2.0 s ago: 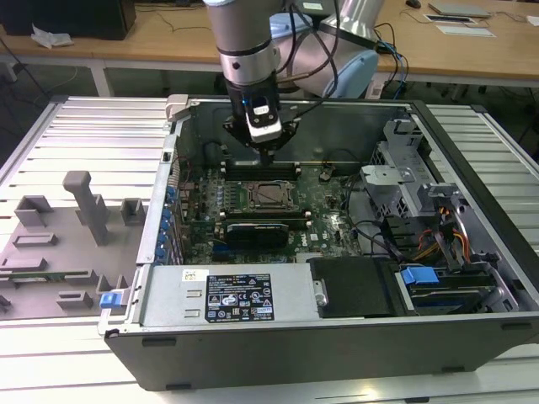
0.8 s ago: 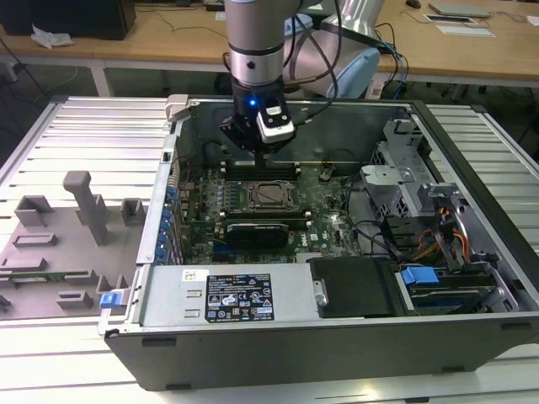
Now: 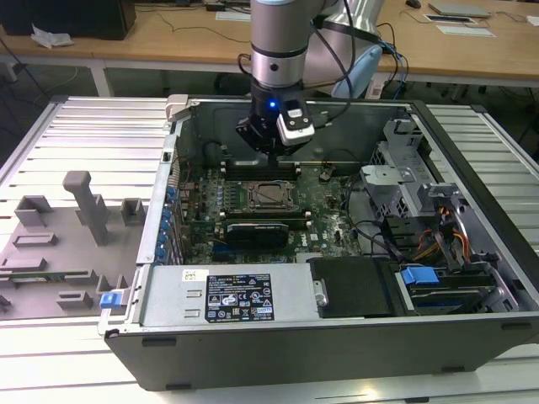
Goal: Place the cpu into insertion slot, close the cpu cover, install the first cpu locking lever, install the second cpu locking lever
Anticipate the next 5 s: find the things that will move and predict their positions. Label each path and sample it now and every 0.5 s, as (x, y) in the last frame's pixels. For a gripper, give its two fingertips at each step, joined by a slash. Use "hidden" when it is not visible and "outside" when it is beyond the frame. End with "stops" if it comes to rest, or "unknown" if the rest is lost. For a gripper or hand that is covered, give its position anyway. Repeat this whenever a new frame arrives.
gripper: (273, 169)/(273, 169) (274, 171)/(273, 171) (273, 175)/(273, 175) (272, 176)/(272, 176) (270, 177)/(270, 177) (270, 178)/(270, 178) (270, 178)/(270, 178) (272, 180)/(272, 180) stops

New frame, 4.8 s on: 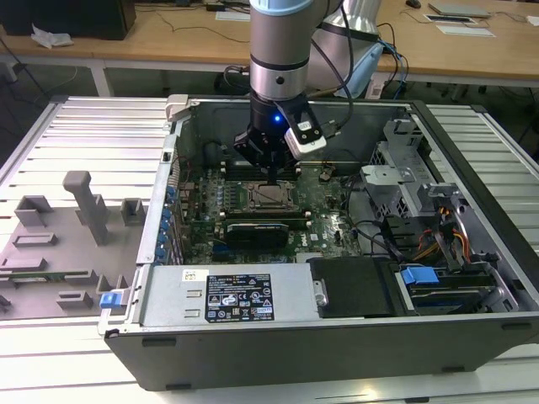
metal cpu locking lever: (281, 194) (281, 194) (281, 195) (279, 195) (278, 196) (277, 197) (273, 199) (269, 202) (268, 204) stops
gripper: (272, 182)/(272, 182) (272, 181)/(272, 181) (272, 180)/(272, 180) (273, 184)/(273, 184) (274, 194)/(274, 194) (273, 198)/(273, 198) (269, 200)/(269, 200) (260, 202)/(260, 202) (257, 204)/(257, 204) (255, 204)/(254, 204) (252, 206)/(252, 206)

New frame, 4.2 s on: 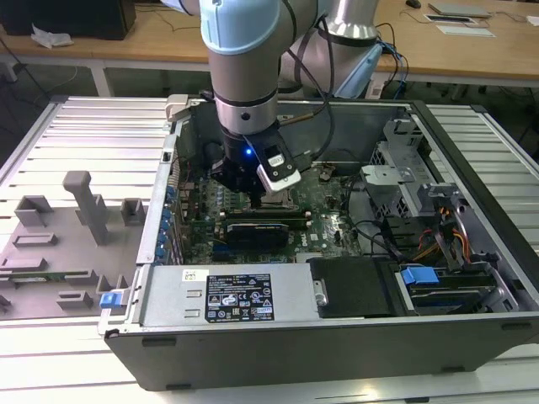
gripper: (257, 204)/(256, 204) (254, 205)/(253, 205) (252, 206)/(251, 206) (251, 206)/(250, 206) (249, 207)/(248, 207) (248, 207)/(247, 207) (247, 207)/(247, 207) (248, 204)/(247, 204) (248, 204)/(247, 204) (248, 198)/(247, 198) (248, 188)/(248, 188)

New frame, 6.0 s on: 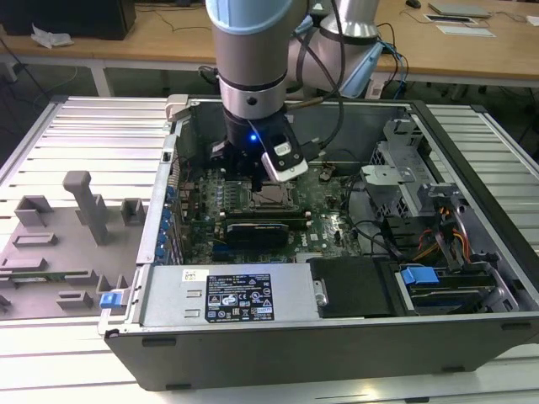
gripper: (257, 188)/(257, 188) (260, 190)/(260, 190) (258, 195)/(258, 195) (258, 200)/(257, 200) (254, 204)/(254, 204) (251, 208)/(251, 208) (250, 207)/(250, 207) (249, 207)/(248, 207) (246, 207)/(246, 207) (246, 203)/(246, 203) (247, 193)/(246, 193)

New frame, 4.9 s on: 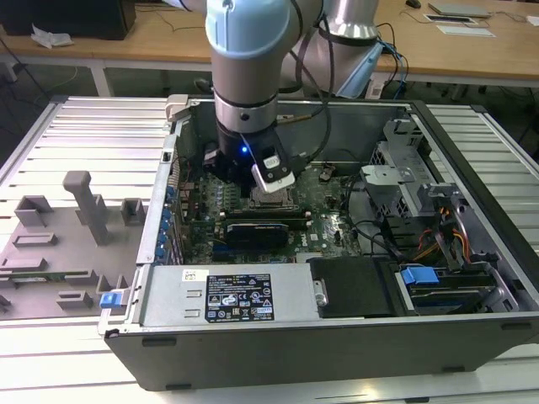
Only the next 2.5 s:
gripper: (247, 196)/(246, 196) (247, 190)/(247, 190) (257, 190)/(256, 190) (270, 191)/(269, 191) (274, 189)/(273, 189) (276, 184)/(275, 184)

